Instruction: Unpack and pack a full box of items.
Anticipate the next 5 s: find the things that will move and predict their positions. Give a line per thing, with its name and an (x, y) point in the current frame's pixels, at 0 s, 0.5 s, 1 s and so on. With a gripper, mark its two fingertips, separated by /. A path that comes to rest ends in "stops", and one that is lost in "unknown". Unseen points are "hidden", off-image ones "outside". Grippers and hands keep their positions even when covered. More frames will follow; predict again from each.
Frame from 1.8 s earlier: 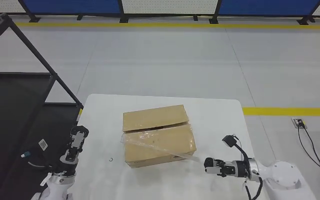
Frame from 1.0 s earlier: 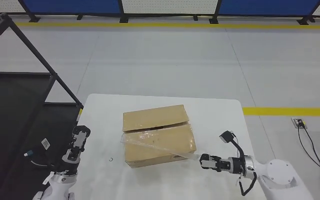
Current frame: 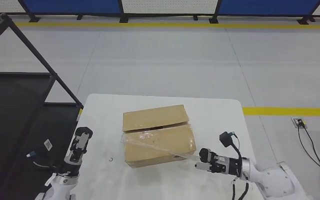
clear tape strip: (158, 148) (157, 149) (157, 149) (155, 145) (155, 143) (154, 136) (152, 129) (146, 124) (141, 118) (139, 118) (137, 122)
robot's left gripper: (85, 128)/(86, 135) (83, 127)/(83, 133) (83, 127)/(82, 134) (83, 131)/(81, 137) (86, 133)/(85, 139) (101, 145)/(101, 161) (108, 156)/(107, 178) (94, 153)/(90, 165) (95, 156)/(88, 169) (100, 157)/(94, 169) (96, 147)/(99, 152)
robot's right gripper: (197, 167)/(201, 153) (190, 159)/(196, 151) (190, 151)/(190, 151) (186, 140)/(186, 140) (185, 135)/(185, 135) (177, 111)/(177, 111) (177, 110)/(177, 109) (161, 100)/(161, 99) (154, 92)/(154, 92) (157, 90)/(157, 89) (149, 98)/(149, 97)

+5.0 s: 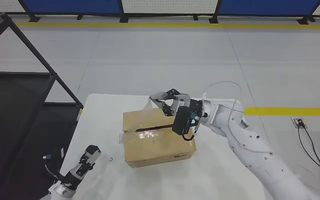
clear tape strip: (137, 122) (134, 113) (129, 109) (129, 108) (128, 106) (128, 104) (124, 106) (122, 108) (131, 113) (140, 119) (144, 122)
robot's left gripper: (96, 147)/(99, 152) (99, 147)/(112, 153) (103, 150)/(114, 156) (97, 150)/(88, 158) (106, 150)/(92, 155) (123, 153)/(97, 141) (129, 141)/(107, 128) (115, 131)/(115, 131) (107, 132)/(107, 132) stops
robot's right gripper: (149, 98)/(149, 97) (143, 86)/(143, 86) (135, 78)/(135, 78) (138, 72)/(138, 72) (135, 76)/(135, 75) (129, 75)/(129, 75) (121, 81)/(121, 81) (128, 87)/(128, 86) (158, 86)/(158, 86) (168, 99)/(168, 99) (173, 99)/(173, 99)

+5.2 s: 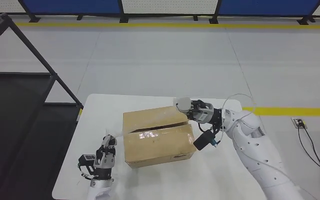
clear tape strip: (146, 123) (147, 124) (149, 125) (150, 125) stops
robot's left gripper: (109, 134)/(109, 134) (109, 135)/(109, 135) (109, 135)/(109, 135) (109, 132)/(109, 132) (113, 132)/(113, 132) (112, 135)/(112, 135) (114, 134)/(114, 134) (115, 135)/(115, 135) (119, 141)/(106, 135) (107, 140)/(89, 139) (114, 134)/(100, 134)
robot's right gripper: (176, 105)/(176, 104) (184, 107)/(184, 107) (182, 112)/(182, 112) (183, 114)/(183, 114) (184, 117)/(184, 117) (186, 116)/(186, 116) (187, 115)/(187, 115) stops

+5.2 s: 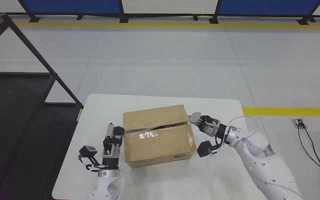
robot's left gripper: (118, 128)/(109, 124) (125, 126)/(122, 123) (125, 124)/(124, 123) (124, 120)/(122, 118) (127, 124)/(126, 122) (124, 123)/(124, 123) (118, 128)/(119, 126) (107, 128)/(115, 122) (121, 121)/(135, 123) (135, 122)/(135, 122) (136, 124)/(136, 124)
robot's right gripper: (189, 117)/(189, 117) (187, 119)/(187, 119) (188, 120)/(188, 120) (187, 120)/(187, 120) (187, 120)/(187, 120) (186, 120)/(186, 120) (187, 119)/(187, 119) (187, 119)/(187, 119) (186, 124)/(186, 124) (182, 128)/(182, 128) (182, 129)/(182, 129)

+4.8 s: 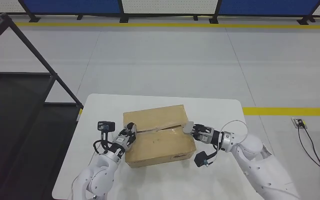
robot's left gripper: (135, 124)/(135, 124) (136, 124)/(136, 124) (136, 124)/(136, 124) (135, 124)/(135, 124) (135, 125)/(135, 125) (134, 125)/(134, 125) (134, 125)/(134, 125) (134, 125)/(134, 125) (134, 124)/(134, 124) (128, 123)/(128, 123) (101, 123)/(101, 123)
robot's right gripper: (182, 128)/(182, 127) (183, 133)/(184, 124) (188, 133)/(191, 117) (192, 130)/(203, 109) (194, 127)/(200, 107) (199, 124)/(205, 103) (198, 125)/(215, 106) (189, 118)/(189, 118) (181, 126)/(181, 125) (177, 126)/(177, 126) (168, 129)/(168, 129)

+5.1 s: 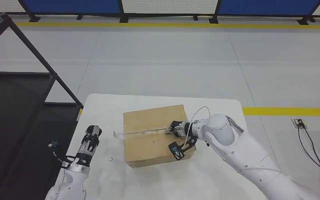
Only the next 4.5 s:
brown cardboard box: (158, 136) (158, 136) (150, 137) (149, 137) (149, 137) (152, 137) (155, 137) (158, 136) stops
clear tape strip: (153, 131) (153, 132) (145, 133) (144, 132) (145, 131) (149, 131) (153, 131) (156, 130) (158, 129) (158, 129)
robot's left gripper: (97, 125)/(97, 125) (90, 132)/(90, 132) (93, 136)/(93, 136) (94, 130)/(94, 130) (107, 127)/(107, 127) (114, 132)/(114, 132) (119, 132)/(119, 132) (121, 132)/(122, 132) (123, 131)/(123, 131) (106, 125)/(106, 125)
robot's right gripper: (166, 130)/(166, 130) (153, 132)/(153, 132) (141, 135)/(141, 135) (138, 125)/(138, 125) (153, 121)/(153, 120) (183, 122)/(182, 122) (189, 123)/(189, 123) (189, 124)/(189, 124) (190, 122)/(190, 121) (198, 111)/(198, 111)

